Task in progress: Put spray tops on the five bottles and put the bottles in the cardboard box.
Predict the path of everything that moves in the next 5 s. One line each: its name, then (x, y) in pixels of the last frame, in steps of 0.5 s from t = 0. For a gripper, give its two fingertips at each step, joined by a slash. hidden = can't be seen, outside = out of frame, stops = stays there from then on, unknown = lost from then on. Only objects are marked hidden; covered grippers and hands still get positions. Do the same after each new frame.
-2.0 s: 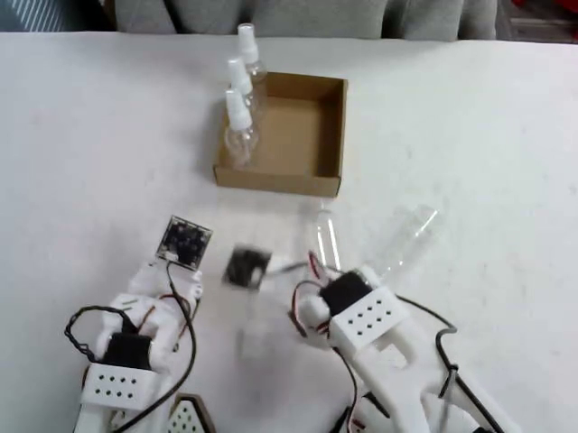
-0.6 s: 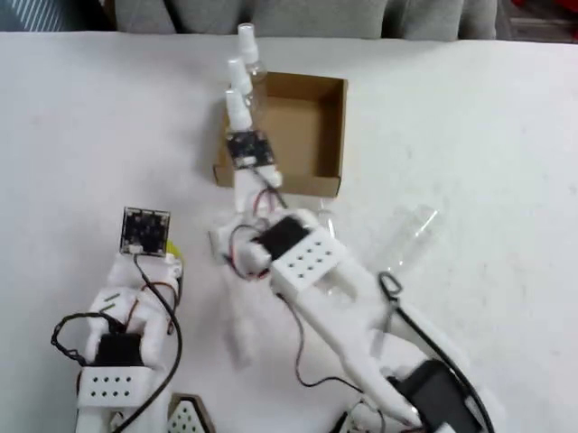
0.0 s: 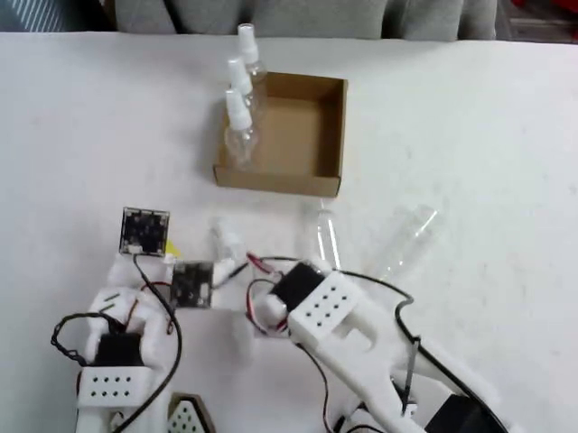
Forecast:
left gripper: (151, 241)/(168, 239) (150, 241)/(167, 239) (126, 235)/(145, 231) (123, 235)/(142, 231) (119, 235)/(138, 230) stops
right gripper: (256, 319)/(258, 299) (244, 336)/(259, 318) (242, 335)/(258, 318) (239, 338)/(256, 322) (237, 341)/(253, 325) (234, 345)/(250, 328) (251, 358)/(264, 339) (254, 359)/(264, 339) (251, 352)/(262, 332) (265, 344)/(272, 324) (291, 322)/(295, 303)

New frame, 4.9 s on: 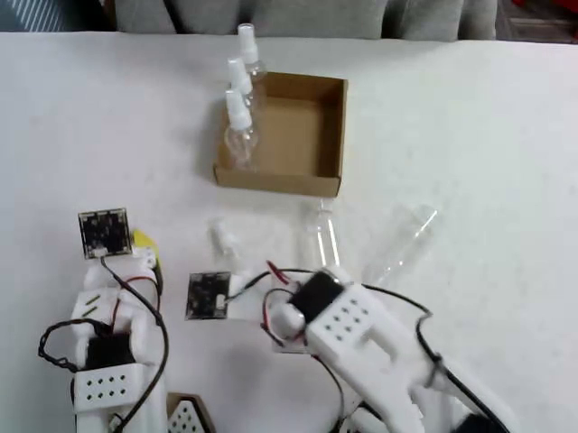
white spray top: hidden hidden (265, 323) (264, 325) hidden hidden (266, 325) (266, 324) (266, 323) (242, 296) (212, 263)
left gripper: (115, 235)/(135, 230) (119, 232)/(138, 232) (128, 227)/(146, 235) (173, 253)/(186, 267) (230, 307)/(226, 326) (249, 310)/(241, 332) (261, 313)/(250, 338) (262, 314)/(251, 342) (263, 315)/(252, 346) (239, 294)/(236, 317) (210, 266)/(215, 278)
right gripper: (284, 331)/(286, 310) (316, 288)/(328, 274) (370, 262)/(392, 257) (423, 290)/(443, 294) (432, 298)/(452, 302) (430, 299)/(451, 303) (428, 299)/(449, 302) (427, 298)/(447, 301) stops

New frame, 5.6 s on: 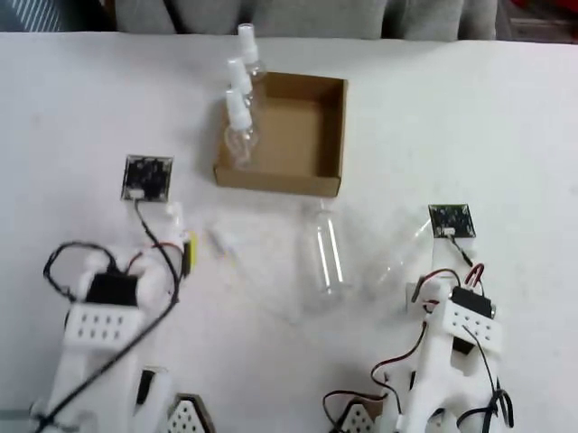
white spray top: (176, 224) hidden hidden (201, 231) stops
left gripper: (174, 234)/(191, 232) (183, 227)/(201, 220) (182, 222)/(204, 212) (135, 224)/(170, 214) (111, 233)/(146, 224) (101, 236)/(134, 225) stops
right gripper: (422, 300)/(443, 302) (422, 300)/(443, 302) (422, 300)/(443, 302) (422, 300)/(443, 302) (381, 272)/(410, 267) (342, 252)/(377, 243) (330, 248)/(367, 238) (329, 248)/(366, 237) (324, 244)/(361, 233) (314, 241)/(352, 228) (304, 242)/(343, 228)

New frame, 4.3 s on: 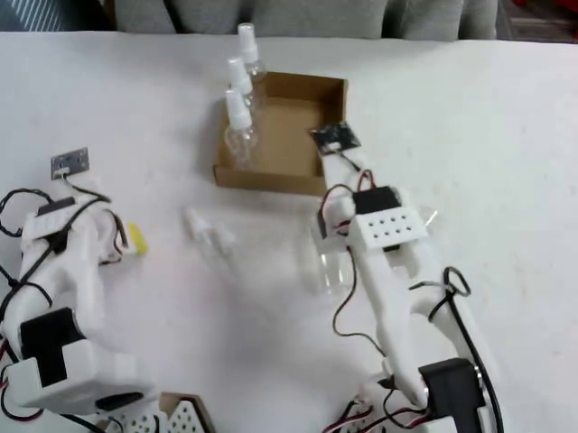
clear plastic bottle: (326, 249) (328, 250) (330, 252) (338, 265) (347, 279) (347, 280) (347, 281) (345, 281) (344, 281) (342, 275) (340, 267)
left gripper: (99, 234)/(132, 224) (99, 234)/(132, 224) (99, 234)/(132, 224) (99, 234)/(132, 224) (99, 234)/(132, 224) (99, 234)/(132, 224) (99, 234)/(132, 224) (99, 234)/(132, 224) (100, 234)/(133, 226) (110, 233)/(143, 224) (130, 231)/(162, 222)
right gripper: (321, 241)/(358, 229) (305, 240)/(343, 226) (305, 245)/(345, 232) (316, 256)/(356, 243) (319, 273)/(359, 259) (319, 273)/(359, 259) (319, 271)/(359, 257) (318, 272)/(358, 259) (318, 273)/(357, 261) (320, 270)/(358, 259) (322, 266)/(359, 255)

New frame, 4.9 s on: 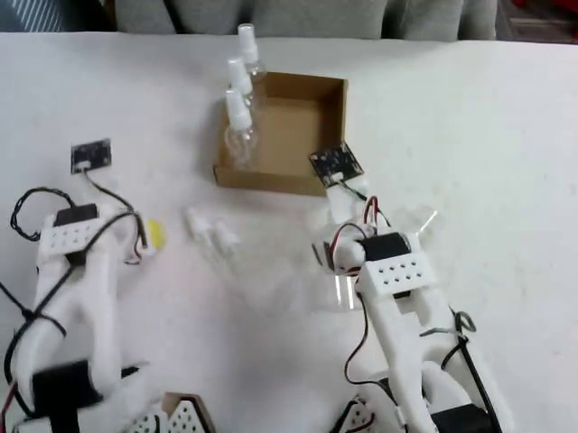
white spray top: (228, 243) (228, 243) (231, 243) (238, 242) stops
clear plastic bottle: (340, 267) (340, 267) (340, 267) (340, 267) (340, 267) (340, 267) (342, 271) (347, 257) (342, 190) (303, 161) (263, 213)
left gripper: (122, 230)/(155, 222) (160, 234)/(191, 221) (185, 240)/(215, 224) (193, 241)/(225, 224) (191, 235)/(221, 219) (191, 234)/(214, 222) (192, 232)/(211, 227) (193, 229)/(212, 228) (189, 225)/(209, 224) (186, 223)/(206, 222) (164, 199)/(184, 194)
right gripper: (322, 266)/(359, 254) (322, 267)/(359, 255) (322, 267)/(359, 256) (322, 268)/(359, 257) (322, 269)/(359, 257) (322, 269)/(359, 257) (324, 271)/(362, 260) (325, 240)/(363, 230) (316, 165)/(359, 153) (278, 164)/(322, 141) (238, 224)/(275, 193)

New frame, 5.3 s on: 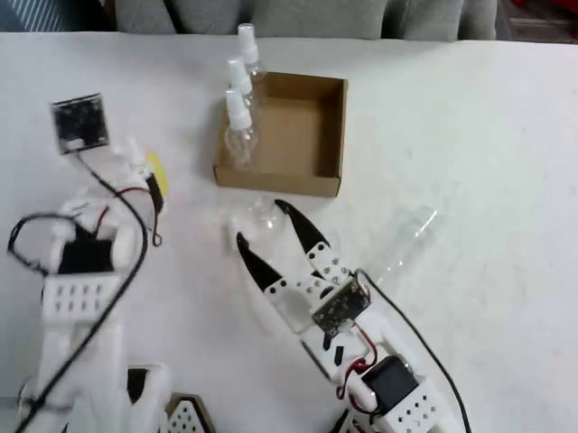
white spray top: (138, 161) (178, 129) (196, 137) (180, 143) (191, 146) (199, 165) (180, 172) (135, 161) (156, 160) (163, 163) (198, 175)
clear plastic bottle: (262, 220) (255, 229) (250, 235) stops
left gripper: (132, 162)/(153, 152) (157, 124)/(202, 121) (168, 128)/(228, 126) (152, 137)/(209, 129) (168, 138)/(218, 133) (176, 158)/(226, 155) (154, 163)/(207, 157) (118, 159)/(166, 145) (142, 157)/(186, 147) (149, 161)/(193, 151) (183, 173)/(224, 168)
right gripper: (239, 232)/(275, 200) (232, 243)/(267, 209) (228, 250)/(262, 215) stops

